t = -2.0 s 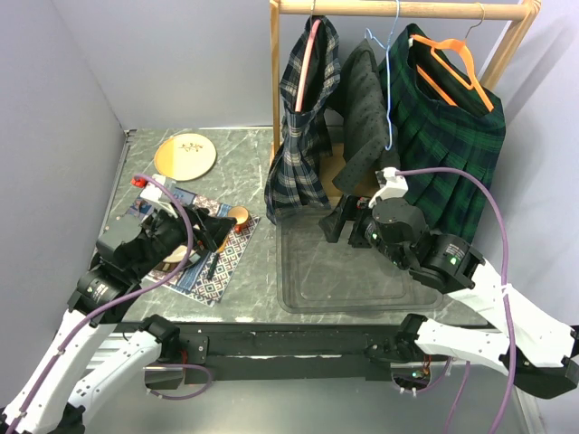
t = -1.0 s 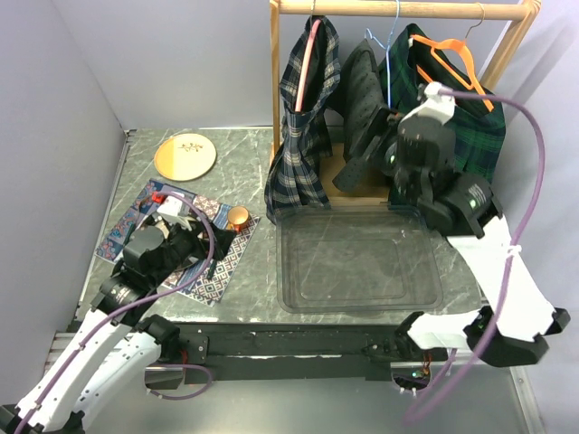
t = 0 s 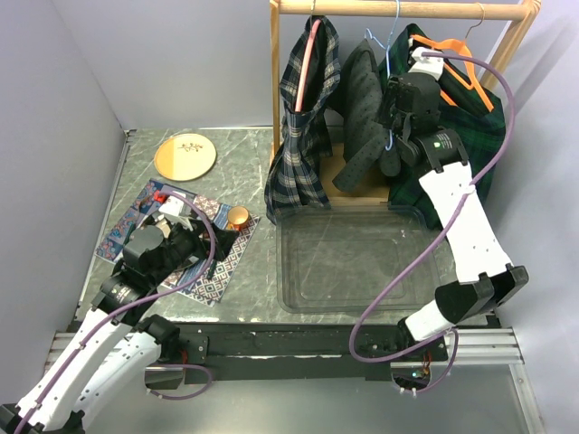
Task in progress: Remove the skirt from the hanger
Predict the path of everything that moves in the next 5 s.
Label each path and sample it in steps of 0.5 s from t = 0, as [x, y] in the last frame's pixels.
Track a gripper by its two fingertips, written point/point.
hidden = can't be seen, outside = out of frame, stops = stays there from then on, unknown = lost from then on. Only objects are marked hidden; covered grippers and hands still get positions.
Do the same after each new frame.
gray dotted skirt: [365, 118] [364, 114] [370, 106] [374, 103] [383, 134] [376, 203] [366, 206] [362, 204] [364, 205] [395, 216] [383, 213]
light blue wire hanger: [384, 74] [386, 70] [389, 67] [398, 63] [415, 88] [399, 154] [398, 165] [401, 164] [411, 168] [433, 168] [436, 167]
robot's left gripper: [210, 222]/[238, 230] [211, 221]/[238, 230] [210, 220]/[237, 229] [207, 220]/[234, 228] [199, 180]/[228, 196] [256, 176]/[278, 196] [354, 227]/[371, 261] [374, 241]/[398, 274] [384, 258]/[384, 258] [376, 227]/[376, 227] [368, 212]/[368, 212]
robot's right gripper: [382, 104]/[398, 107] [383, 98]/[383, 98] [390, 90]/[390, 90] [396, 80]/[396, 80] [420, 111]/[420, 111] [408, 178]/[408, 178] [408, 195]/[408, 195] [413, 194]/[413, 194] [417, 194]/[417, 194] [426, 195]/[426, 195] [431, 192]/[431, 192]

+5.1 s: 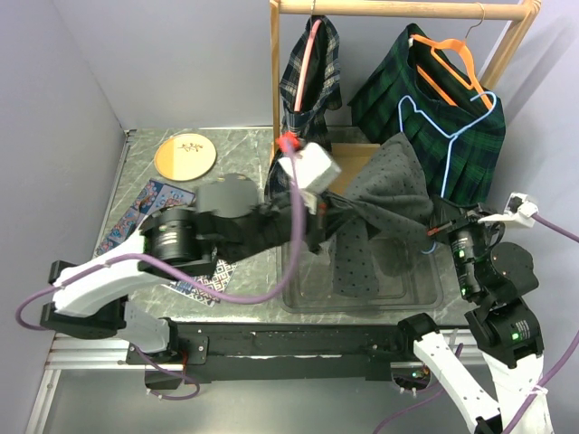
gray dotted skirt: [381, 212] [355, 228] [345, 235] [346, 237] [343, 257] [346, 267] [346, 273] [346, 272] [345, 270] stops
light blue wire hanger: [437, 166] [442, 164] [443, 161] [444, 153] [451, 145] [460, 146] [462, 144] [468, 142] [474, 139] [458, 133] [414, 110]
robot's left gripper: [361, 208]/[361, 208] [314, 182]/[314, 182] [328, 180]/[328, 180] [360, 179]/[360, 179] [364, 200]/[364, 200] [369, 219]/[369, 219] [342, 256]/[355, 263] [361, 235]/[388, 248] [352, 272]/[370, 279] [353, 240]/[380, 251] [277, 224]/[306, 239]
robot's right gripper: [434, 192]/[434, 192] [438, 194]/[438, 194] [438, 191]/[438, 191] [442, 184]/[442, 184] [450, 181]/[450, 181] [457, 186]/[457, 186] [461, 185]/[461, 185] [465, 184]/[465, 184] [470, 183]/[470, 183] [453, 165]/[453, 165] [419, 143]/[419, 143]

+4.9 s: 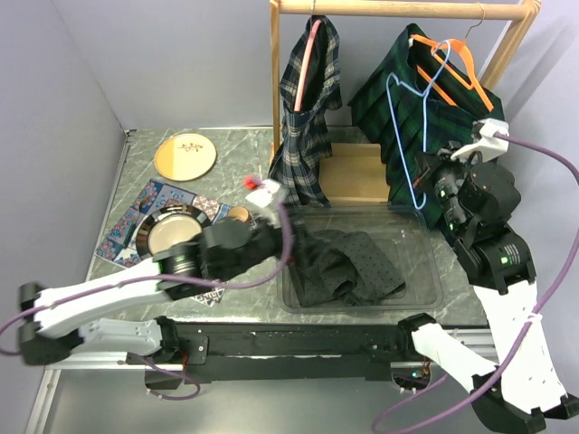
light blue wire hanger: [415, 121] [410, 78] [402, 62] [393, 72] [391, 71] [392, 72] stops
orange plastic hanger: [451, 69] [451, 69] [451, 69] [451, 69] [451, 69] [451, 69] [451, 69] [451, 69] [455, 69] [459, 70] [464, 74]
robot's left gripper: [300, 225]/[328, 240] [215, 224]/[248, 231] [214, 221]/[250, 230] [195, 226]/[233, 235] [199, 228]/[237, 238] [194, 228]/[231, 236] [183, 223]/[220, 230] [177, 222]/[213, 228] [189, 223]/[226, 231] [188, 221]/[224, 228] [201, 211]/[238, 222]
robot's right gripper: [419, 151]/[419, 151] [411, 105]/[411, 105] [400, 84]/[400, 84] [386, 98]/[404, 102] [440, 74]/[461, 78] [458, 76]/[487, 81] [457, 74]/[485, 77] [456, 76]/[470, 76] [461, 68]/[461, 68] [467, 63]/[467, 63] [471, 72]/[471, 72]

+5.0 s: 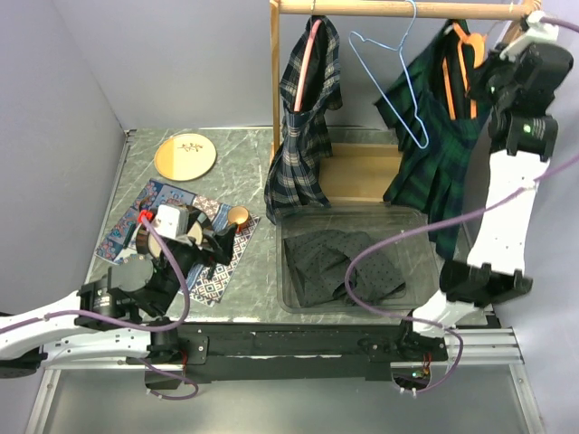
green plaid skirt: [439, 137] [437, 177] [432, 212] [432, 214] [432, 210] [422, 187] [410, 185] [392, 203] [369, 227] [355, 234] [353, 240]
orange plastic hanger: [464, 74] [475, 118] [474, 159] [475, 167] [476, 163] [476, 144] [469, 148] [461, 171] [438, 216] [425, 244] [431, 243]
robot's left gripper: [201, 211]/[238, 222] [259, 197]/[294, 215] [357, 229]/[384, 263] [411, 247]/[437, 290] [421, 274]/[423, 276] [379, 253]/[379, 253] [354, 236]/[354, 236] [330, 228]/[330, 228] [331, 224]/[331, 224] [318, 217]/[318, 217] [331, 227]/[331, 227]
robot's right gripper: [471, 72]/[471, 72] [482, 116]/[482, 116] [477, 166]/[477, 166] [480, 169]/[480, 169] [481, 165]/[481, 165] [486, 136]/[486, 136] [475, 140]/[475, 140] [476, 152]/[476, 152] [443, 211]/[443, 211] [432, 231]/[432, 231] [452, 232]/[452, 232]

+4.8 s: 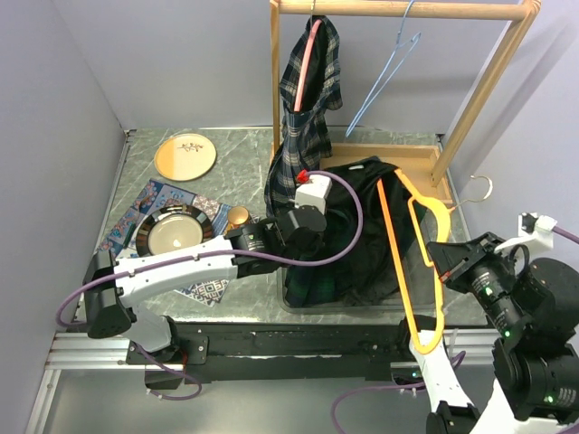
green plaid skirt: [354, 236] [353, 244] [359, 246] [359, 249] [356, 251] [355, 252] [353, 253] [353, 253] [353, 253] [355, 256] [356, 258]
orange plastic hanger: [420, 250] [445, 235] [455, 216] [460, 209] [464, 206] [466, 204] [469, 203] [470, 202] stops
robot's left gripper: [322, 220]/[322, 220] [341, 236]/[341, 236] [366, 208]/[366, 208] [351, 242]/[353, 242] [337, 215]/[368, 222] [357, 236]/[378, 243] [348, 246]/[375, 254] [354, 193]/[384, 202] [341, 198]/[363, 206] [365, 220]/[365, 220] [349, 252]/[349, 252]
robot's right gripper: [432, 238]/[432, 238] [459, 231]/[459, 231] [471, 217]/[471, 217] [471, 212]/[471, 212] [475, 212]/[475, 212] [478, 212]/[478, 212] [479, 211]/[479, 211] [483, 212]/[483, 212] stops

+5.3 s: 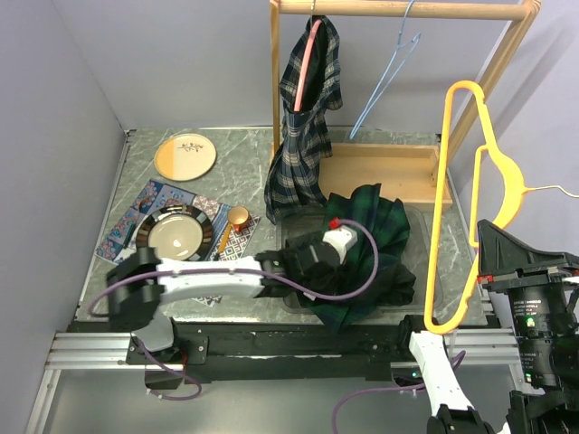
orange plastic hanger: [474, 200] [474, 200] [473, 202] [467, 196] [465, 194] [477, 183] [471, 176] [463, 156] [453, 108] [453, 82] [451, 74]
robot's left gripper: [341, 280]/[341, 280] [328, 264]/[358, 279] [328, 202]/[360, 211] [355, 222]/[365, 227] [380, 259]/[380, 259] [355, 260]/[356, 261] [351, 216]/[378, 226] [305, 219]/[334, 234] [246, 212]/[279, 231] [224, 215]/[260, 229] [179, 209]/[216, 218]
robot's right gripper: [486, 213]/[486, 213] [487, 213]/[487, 213] [485, 216]/[485, 216] [479, 211]/[480, 211] [479, 213]/[479, 213] [491, 203]/[491, 203] [480, 178]/[480, 178] [468, 148]/[469, 148] [457, 101]/[457, 101] [456, 71]/[456, 71] [450, 68]/[451, 68]

